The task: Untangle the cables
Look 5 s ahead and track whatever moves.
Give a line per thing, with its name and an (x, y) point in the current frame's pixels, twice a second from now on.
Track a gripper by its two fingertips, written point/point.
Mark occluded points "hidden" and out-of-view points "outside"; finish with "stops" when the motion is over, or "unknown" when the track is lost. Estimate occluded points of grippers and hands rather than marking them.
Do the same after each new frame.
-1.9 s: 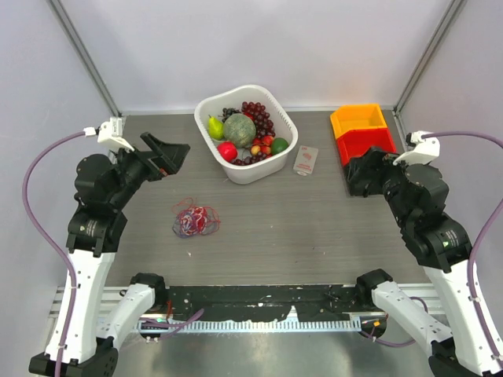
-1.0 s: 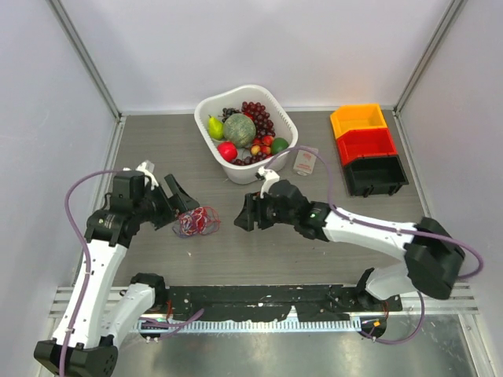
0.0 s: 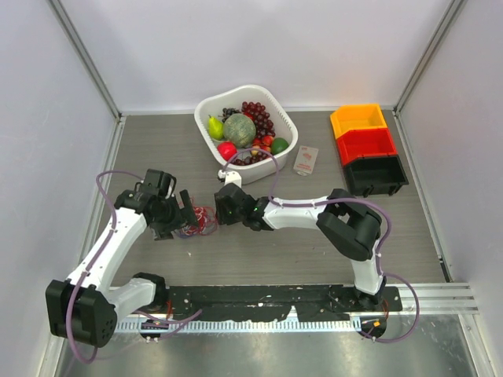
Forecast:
red cable: (198, 217) (198, 218) (206, 216) (229, 202) (267, 172) (284, 156) (291, 144) (287, 145) (287, 143) (291, 138) (281, 210)
red cable: (195, 219) (194, 220) (191, 220) (188, 221) (186, 224) stops
red cable: (196, 221) (195, 222) (191, 222) (187, 223) (184, 226) stops
white cable: (194, 221) (193, 221) (190, 221) (186, 223) (184, 226) stops
robot's left gripper: (173, 236)/(198, 225) (172, 232)/(197, 221) (173, 230)/(198, 219) (169, 225)/(195, 217) (165, 230)/(190, 222) (164, 224)/(189, 215) (171, 206)/(196, 196) (220, 186)/(240, 194) (246, 184)/(246, 184) (257, 137)/(257, 137) (271, 212)/(276, 211)
robot's right gripper: (218, 216)/(226, 214) (213, 216)/(223, 212) (218, 216)/(218, 216) (270, 174)/(270, 174) (327, 112)/(327, 112) (363, 65)/(363, 65) (353, 81)/(353, 81) (330, 91)/(330, 91) (337, 97)/(337, 97) (313, 129)/(313, 129) (303, 205)/(303, 205)

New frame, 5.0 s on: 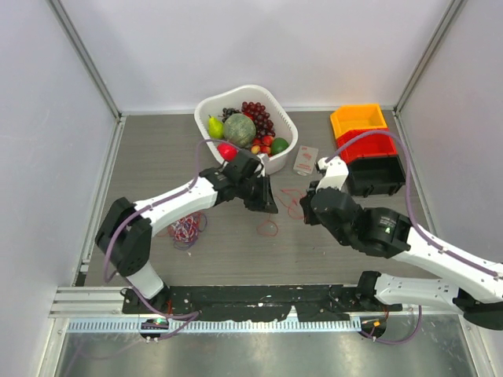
red cable: (282, 209) (274, 224) (269, 234) (268, 233) (267, 223) (290, 184) (336, 133) (348, 149) (359, 164) (368, 176) (368, 176)
robot's left gripper: (273, 210)/(276, 209) (223, 213)/(242, 213) (197, 215)/(215, 212) (207, 215)/(224, 213) (208, 214)/(224, 213) (209, 212)/(225, 210) (207, 208)/(225, 208) (205, 206)/(226, 209) (199, 206)/(222, 212) (198, 207)/(221, 213) (201, 204)/(224, 211)
robot's right gripper: (302, 201)/(302, 200) (282, 229)/(282, 229) (269, 232)/(288, 226) (269, 229)/(288, 222) (286, 224)/(287, 224) (302, 176)/(303, 176) (368, 130)/(368, 130) (400, 154)/(400, 154) (375, 168)/(375, 168) (380, 170)/(380, 170) (374, 173)/(374, 174)

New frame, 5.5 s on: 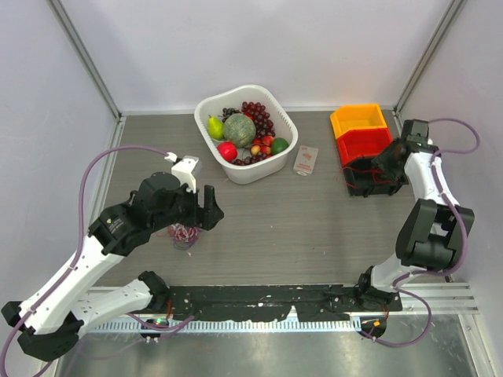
robot's left gripper: (200, 207)/(223, 213) (201, 209)/(224, 214) (200, 210)/(223, 215) (202, 211)/(224, 215) (205, 211)/(227, 215) (204, 213)/(226, 216) (201, 215)/(227, 215) (164, 222)/(190, 208) (166, 227)/(183, 218) (160, 235)/(183, 219) (166, 233)/(172, 228)
robot's right gripper: (372, 167)/(381, 175) (329, 176)/(341, 176) (331, 179)/(341, 178) (337, 177)/(337, 177) (371, 163)/(371, 163) (366, 171)/(370, 174) (376, 163)/(391, 172) (300, 187)/(317, 188) (259, 221)/(273, 218) (253, 224)/(267, 221) (253, 224)/(267, 221)

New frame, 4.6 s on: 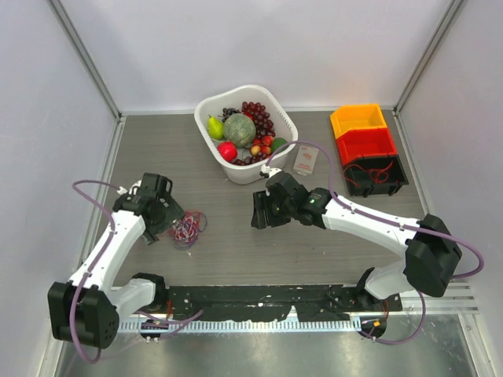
red cable: (183, 225) (182, 225) (180, 218) (190, 203) (199, 203) (197, 198) (193, 171) (195, 155) (192, 136) (227, 123) (275, 113)
red cable: (182, 228) (179, 230) (181, 226) (193, 225) (202, 227) (201, 225) (200, 214) (208, 207) (201, 226) (196, 233) (193, 233)
white cable: (184, 227) (182, 227) (182, 227) (192, 226) (203, 228) (202, 226) (198, 210) (211, 198) (205, 222) (201, 231) (199, 231)
purple cable: (188, 232) (187, 234) (188, 233) (199, 234) (209, 237) (207, 236) (199, 224) (208, 211) (198, 230) (193, 239) (191, 240)
robot's left gripper: (158, 238)/(179, 219) (171, 229)/(171, 228) (170, 200)/(171, 200) (185, 161)/(185, 161) (189, 154)/(189, 154) (186, 155)/(188, 154) (158, 191)/(178, 188) (184, 176)/(202, 178) (202, 205)/(212, 202) (187, 220)/(202, 213) (177, 223)/(198, 214)
robot's right gripper: (253, 224)/(267, 221) (253, 223)/(267, 220) (249, 223)/(262, 219) (238, 217)/(251, 212) (204, 188)/(215, 181) (187, 189)/(188, 189) (179, 126)/(179, 126) (176, 120)/(176, 120) (166, 97)/(166, 97) (232, 57)/(232, 57) (320, 49)/(320, 49)

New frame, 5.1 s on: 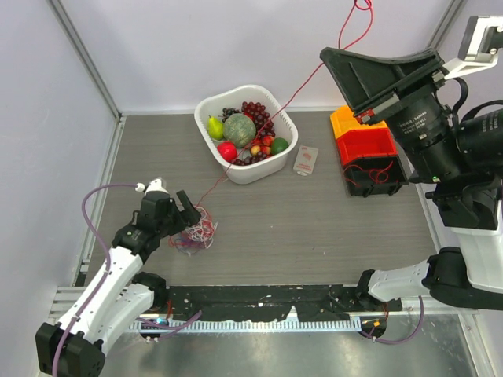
red cable: (279, 112) (357, 137) (295, 212) (285, 239) (282, 242) (282, 241) (327, 183) (364, 166) (368, 171) (373, 173) (373, 173)
robot's left gripper: (176, 224)/(198, 213) (178, 230)/(200, 219) (172, 200)/(195, 188) (176, 203)/(198, 193) (181, 206)/(202, 196) (181, 207)/(202, 197) (182, 206)/(202, 197) (179, 210)/(199, 202) (176, 211)/(198, 205) stops
robot's right gripper: (323, 50)/(323, 50) (396, 27)/(396, 27) (284, 175)/(284, 175) (294, 228)/(294, 228) (288, 246)/(298, 242) (288, 236)/(289, 235) (325, 167)/(325, 167) (371, 146)/(371, 146) (379, 168)/(379, 168) (382, 165)/(382, 165) (376, 169)/(384, 176)

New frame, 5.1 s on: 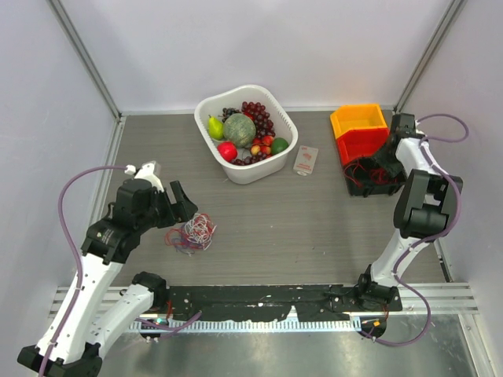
red cable: (187, 234) (187, 234) (187, 234) (187, 234) (188, 234) (197, 235) (220, 239) (217, 240) (217, 241) (217, 241) (195, 208)
white cable: (199, 230) (199, 230) (199, 230) (199, 230) (199, 230) (205, 231) (230, 233) (226, 231) (226, 232) (226, 232) (230, 234)
purple cable: (188, 239) (188, 239) (188, 239) (188, 239) (188, 239) (195, 240) (220, 243) (218, 242) (218, 242) (218, 242) (221, 237)
robot's left gripper: (173, 212)/(196, 207) (173, 213)/(197, 208) (170, 215)/(194, 209) (171, 217)/(195, 210) (171, 233)/(196, 219) (185, 239)/(200, 231) (211, 227)/(236, 221) (190, 240)/(202, 234) (195, 244)/(200, 242) (199, 244)/(200, 244) (179, 185)/(180, 185)
robot's right gripper: (376, 166)/(387, 175) (355, 133)/(373, 145) (359, 146)/(359, 146) (378, 178)/(378, 178) (363, 171)/(373, 179) (311, 174)/(330, 177) (274, 218)/(288, 217) (234, 227)/(245, 223) (218, 239)/(225, 236) (215, 237)/(223, 233) (225, 237)/(234, 233)

